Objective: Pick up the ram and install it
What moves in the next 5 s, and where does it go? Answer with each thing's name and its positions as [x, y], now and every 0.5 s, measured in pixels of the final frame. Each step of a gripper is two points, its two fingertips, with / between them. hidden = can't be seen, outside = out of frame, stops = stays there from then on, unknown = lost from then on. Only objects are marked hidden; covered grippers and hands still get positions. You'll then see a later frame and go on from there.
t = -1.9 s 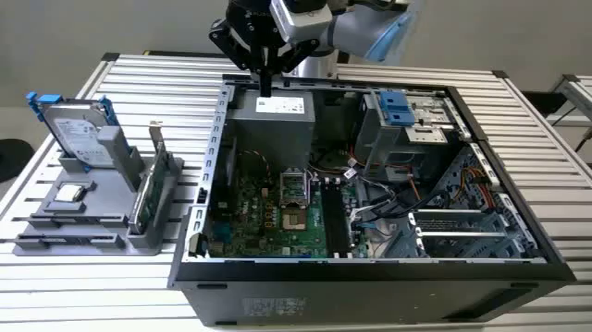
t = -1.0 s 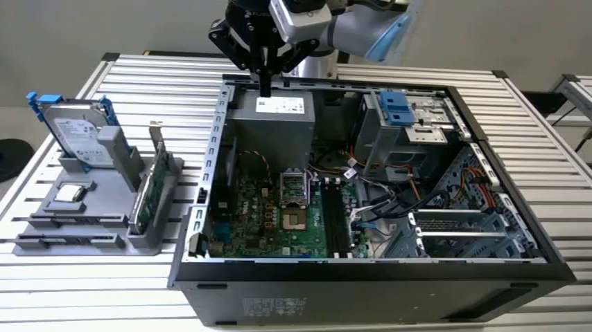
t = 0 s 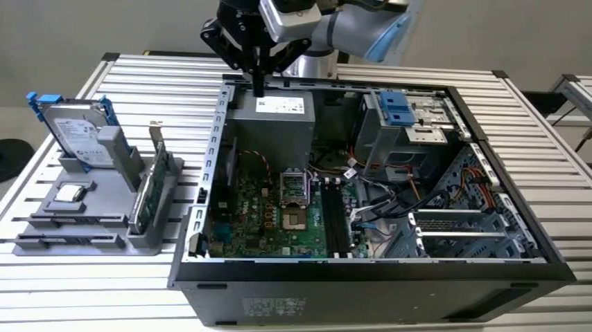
gripper: [260, 93]/[260, 93] [256, 93]/[256, 93] [251, 94]/[251, 94] [247, 94]/[247, 94] [241, 94]/[241, 94] [238, 94]/[238, 94] [234, 94]/[234, 94] [231, 94]/[231, 94] [228, 93]/[228, 93] [224, 93]/[224, 93] [221, 93]/[221, 93]

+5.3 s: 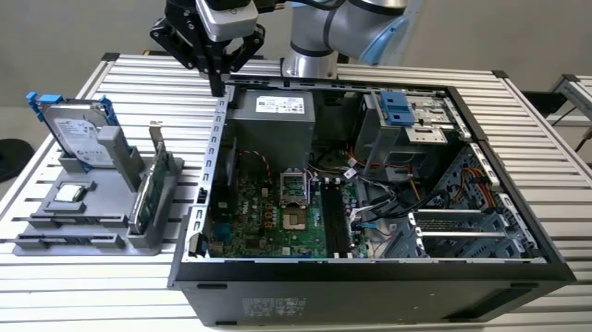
gripper: [219, 93]/[219, 93] [216, 93]/[216, 93] [214, 93]/[214, 93] [211, 93]/[211, 93] [208, 93]/[208, 93] [206, 93]/[206, 93] [204, 93]/[204, 93] [202, 93]/[202, 93] [200, 94]/[200, 94] [197, 94]/[197, 94] [192, 94]/[192, 94]

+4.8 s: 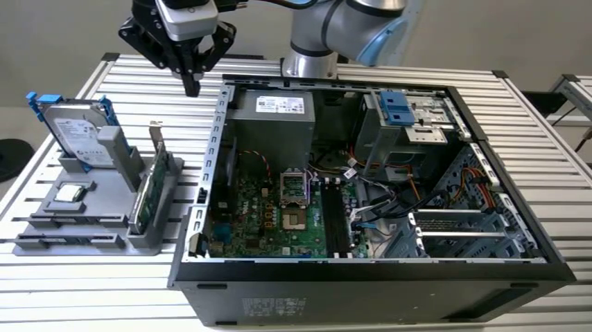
gripper: [194, 94]/[194, 94] [189, 94]/[189, 94] [184, 94]/[184, 94] [180, 94]/[180, 94] [176, 94]/[176, 94] [172, 94]/[172, 94] [168, 94]/[168, 94] [163, 94]/[163, 94] [158, 95]/[158, 95] [153, 95]/[153, 95] [148, 95]/[148, 95]

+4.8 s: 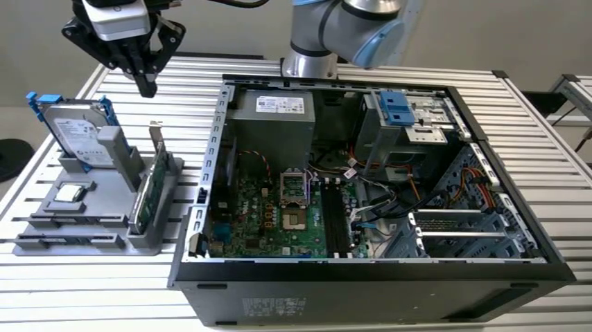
gripper: [150, 95]/[150, 95] [145, 95]/[145, 95] [140, 95]/[140, 95] [135, 95]/[135, 95] [131, 95]/[131, 95] [126, 95]/[126, 95] [121, 95]/[121, 95] [115, 95]/[115, 95] [107, 95]/[107, 95] [99, 95]/[99, 95] [90, 95]/[90, 95]

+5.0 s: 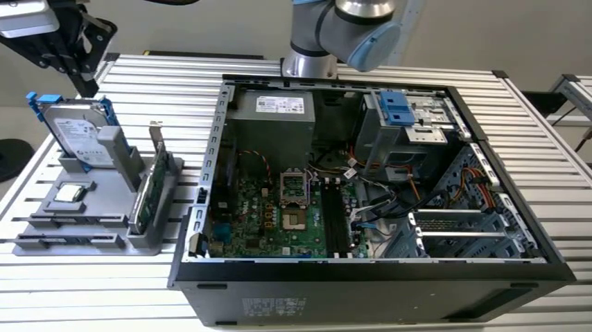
gripper: [90, 95]/[90, 95] [81, 95]/[81, 95] [71, 95]/[71, 95] [62, 95]/[62, 95] [52, 95]/[52, 95] [44, 95]/[44, 95] [39, 96]/[39, 96] [37, 99]/[37, 99] [34, 103]/[34, 103] [31, 107]/[31, 107] [28, 111]/[28, 111]

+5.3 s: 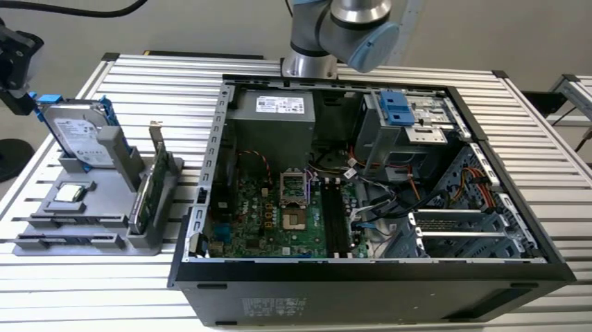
gripper: [26, 113]/[26, 113] [24, 117]/[24, 117] [21, 122]/[21, 122] [18, 126]/[18, 126] [14, 131]/[14, 131] [12, 135]/[12, 135] [9, 139]/[9, 139] stops

